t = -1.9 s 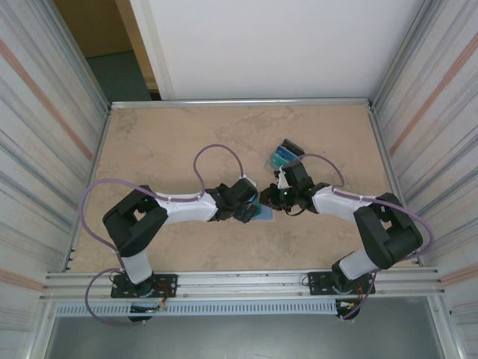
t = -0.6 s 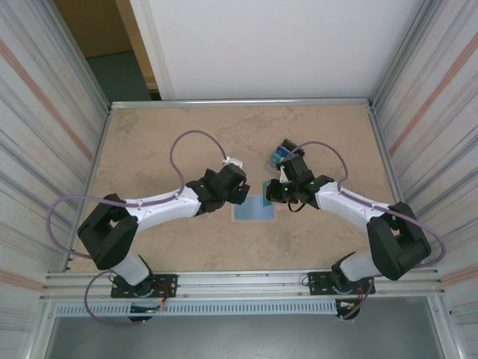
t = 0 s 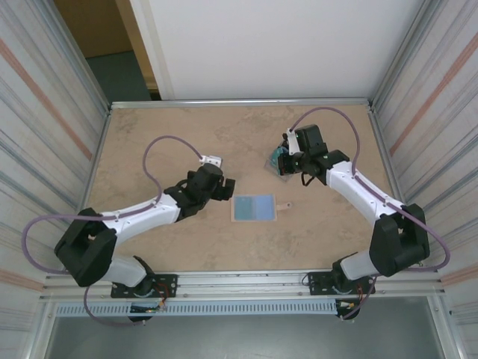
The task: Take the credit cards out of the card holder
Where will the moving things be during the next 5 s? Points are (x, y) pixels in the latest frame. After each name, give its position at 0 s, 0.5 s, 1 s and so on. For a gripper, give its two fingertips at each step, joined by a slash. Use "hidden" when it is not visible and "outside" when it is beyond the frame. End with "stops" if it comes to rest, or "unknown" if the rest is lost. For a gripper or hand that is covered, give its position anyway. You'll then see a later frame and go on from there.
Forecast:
robot's left gripper: (203, 174)/(229, 180) (204, 175)/(229, 180) (203, 177)/(229, 181) (202, 176)/(227, 180) (202, 176)/(227, 180) (201, 176)/(227, 180) (196, 178)/(222, 180) (181, 182)/(207, 179) (174, 183)/(198, 177) (176, 183)/(200, 177) (178, 185)/(201, 179)
robot's right gripper: (283, 161)/(283, 161) (286, 151)/(287, 151) (286, 153)/(287, 153) (286, 158)/(286, 157) (286, 161)/(287, 161) (285, 163)/(288, 161) (279, 164)/(286, 160) (259, 187)/(269, 184) (243, 204)/(253, 201) (238, 211)/(249, 208) (235, 213)/(247, 209)

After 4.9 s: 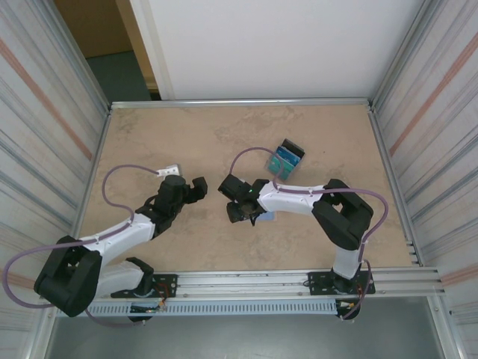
robot's left gripper: (177, 185)/(201, 179) (178, 185)/(202, 179) (179, 185)/(202, 179) (179, 185)/(202, 179) (179, 184)/(202, 178) (180, 182)/(203, 177) (182, 181)/(206, 176) (191, 178)/(215, 176) (199, 180)/(224, 182) (206, 186)/(231, 193) (210, 193)/(234, 202)
robot's right gripper: (235, 213)/(247, 209) (237, 212)/(246, 210) (239, 212)/(246, 210) (235, 214)/(245, 211) (237, 214)/(245, 211) (242, 210)/(245, 209) (250, 205)/(254, 203) (259, 204)/(266, 203) (272, 205)/(278, 204) (274, 199)/(280, 200) (260, 201)/(265, 201)

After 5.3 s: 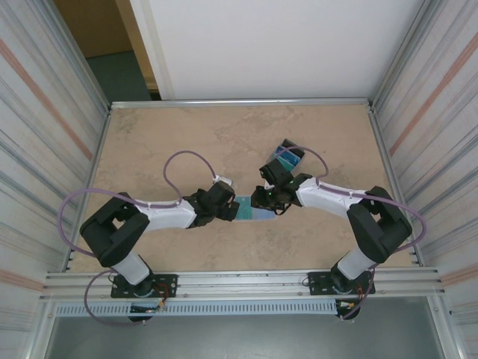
teal credit card: (243, 208) (243, 208) (243, 208) (243, 208) (243, 207) (244, 206) (248, 206) (252, 206) stops
robot's left gripper: (210, 195)/(233, 204) (210, 195)/(234, 204) (210, 194)/(234, 203) (211, 194)/(234, 204) (211, 194)/(234, 204) (211, 194)/(234, 204) (210, 194)/(234, 204) (210, 194)/(234, 203) (212, 191)/(236, 202) (225, 189)/(246, 202) (227, 189)/(248, 203)
robot's right gripper: (255, 202)/(260, 203) (250, 198)/(254, 199) (253, 203)/(256, 204) (252, 203)/(254, 204) (251, 203)/(252, 204) (252, 202)/(252, 202) (256, 202)/(256, 202) (263, 202)/(263, 202) (265, 201)/(265, 201) (265, 202)/(265, 202) (261, 197)/(262, 198)

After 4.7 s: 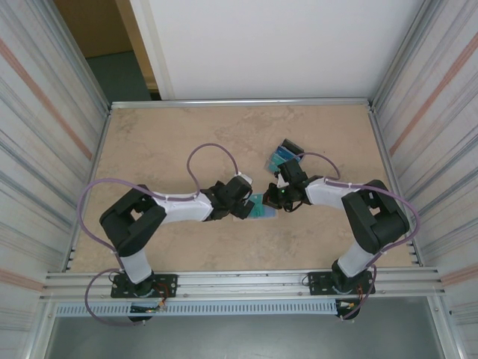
teal credit card: (255, 206) (254, 205) (254, 204) (267, 202) (277, 182) (283, 159) (284, 156) (283, 158) (282, 160) stops
robot's left gripper: (227, 188)/(248, 202) (227, 189)/(248, 204) (227, 190)/(248, 204) (226, 190)/(248, 203) (221, 185)/(243, 198) (217, 179)/(241, 192) (204, 180)/(229, 188) (202, 181)/(227, 188) stops
robot's right gripper: (265, 201)/(265, 201) (258, 196)/(260, 197) (259, 199)/(259, 199) (271, 198)/(271, 198) (286, 168)/(286, 168) (288, 151)/(288, 150) (286, 150)/(286, 150) (284, 156)/(284, 156) (282, 158)/(282, 158) (282, 160)/(282, 160) (280, 163)/(281, 162)

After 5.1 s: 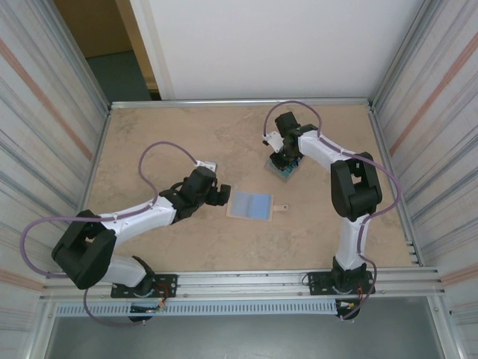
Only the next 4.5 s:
robot's left gripper: (200, 181)/(225, 187) (197, 180)/(223, 185) (179, 173)/(206, 175) (156, 168)/(185, 169) (138, 164)/(166, 162) (135, 168)/(162, 167) (140, 166)/(166, 166) stops
robot's right gripper: (280, 163)/(282, 161) (283, 157)/(287, 154) (302, 154)/(315, 150) (325, 163)/(354, 166) (332, 170)/(360, 176) (338, 167)/(365, 174) (336, 165)/(363, 172) (333, 165)/(360, 171) (323, 173)/(348, 177) (320, 164)/(344, 166)

